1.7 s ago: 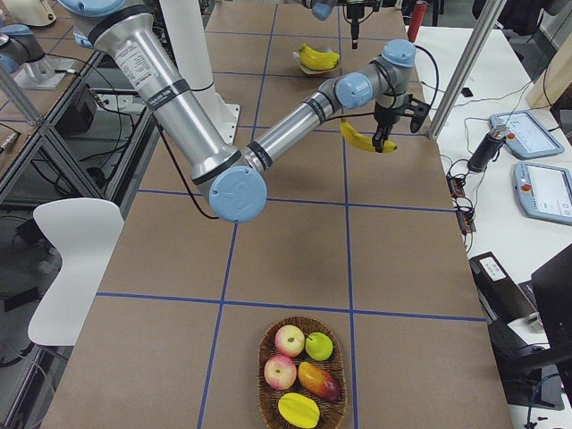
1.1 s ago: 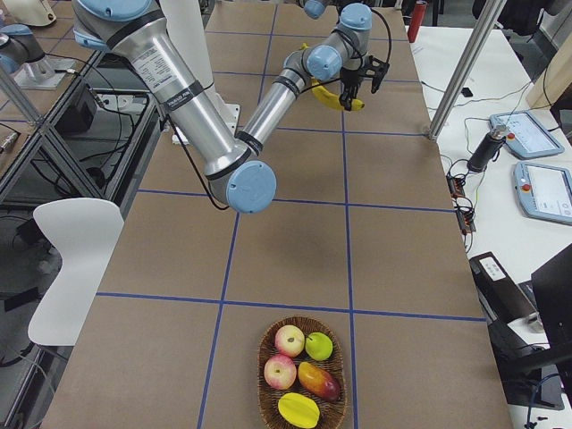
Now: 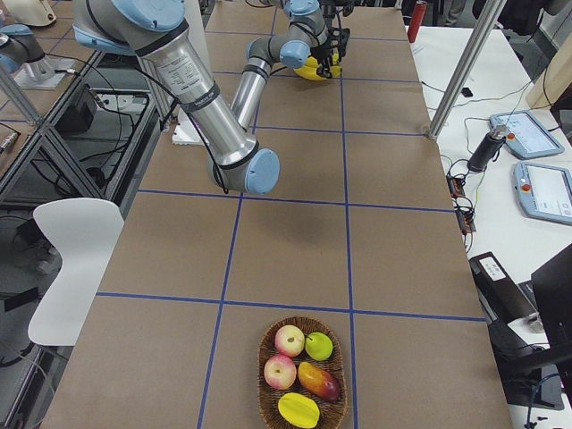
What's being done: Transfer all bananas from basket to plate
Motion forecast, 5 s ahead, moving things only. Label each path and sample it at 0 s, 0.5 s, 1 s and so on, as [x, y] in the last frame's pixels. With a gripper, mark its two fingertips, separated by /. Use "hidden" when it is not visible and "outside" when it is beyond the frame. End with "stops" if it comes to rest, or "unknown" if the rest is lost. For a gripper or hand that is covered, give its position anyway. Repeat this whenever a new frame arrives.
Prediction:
robot's left gripper: [319, 55]/[324, 52] [317, 57]/[321, 54] [311, 63]/[314, 60] [306, 66]/[309, 63] [304, 68]/[306, 66] [301, 71]/[303, 69] [300, 72]/[301, 71] [299, 73]/[301, 72] [299, 73]/[301, 72] [301, 73]/[303, 73] [300, 66]/[303, 66]
robot's right gripper: [332, 71]/[330, 79] [329, 64]/[328, 73] [329, 63]/[328, 72] [330, 63]/[329, 72] [331, 62]/[329, 72] [331, 62]/[329, 71] [331, 63]/[329, 72] [331, 62]/[329, 72] [332, 54]/[328, 75] [339, 58]/[333, 81] [346, 70]/[339, 93]

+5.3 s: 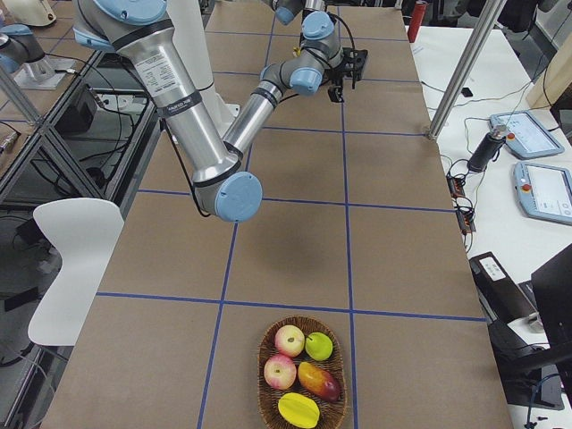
yellow banana: hidden hidden hidden [305, 53] [307, 55] [309, 58] [310, 60] [312, 59] [313, 58] stops
robot's left gripper: [300, 60]/[303, 61] [300, 56]/[301, 58] [296, 49]/[296, 52] [290, 47]/[291, 52] [292, 50]/[293, 56] [293, 53]/[294, 59] [292, 56]/[293, 62] [292, 56]/[293, 62] [297, 52]/[299, 58] stops
robot's right gripper: [349, 79]/[342, 101] [352, 102]/[347, 124] [349, 119]/[346, 139] [349, 123]/[346, 142] stops

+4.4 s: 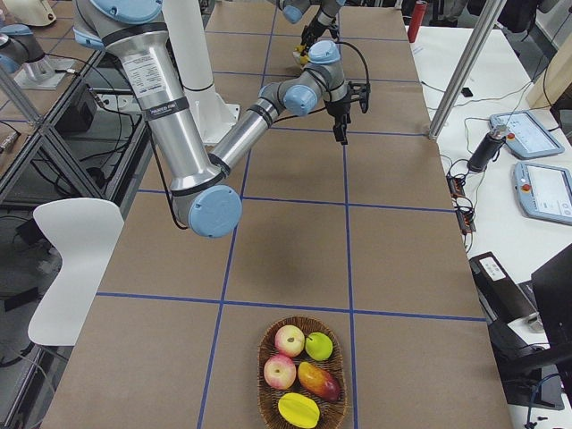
robot's left gripper: [298, 51]/[300, 57] [298, 52]/[300, 58] [299, 53]/[301, 60] [300, 50]/[304, 61] [312, 39]/[316, 51] [339, 16]/[337, 29] [350, 5]/[348, 15] outside/[343, 3] outside stops
robot's right gripper: [348, 124]/[345, 144] [347, 125]/[344, 144] [347, 125]/[344, 144] [347, 125]/[344, 144] [345, 130]/[344, 149] [345, 157]/[350, 175] [331, 213]/[336, 239] [316, 252]/[316, 282] [308, 276]/[304, 309] [303, 286]/[299, 320] [302, 289]/[297, 323]

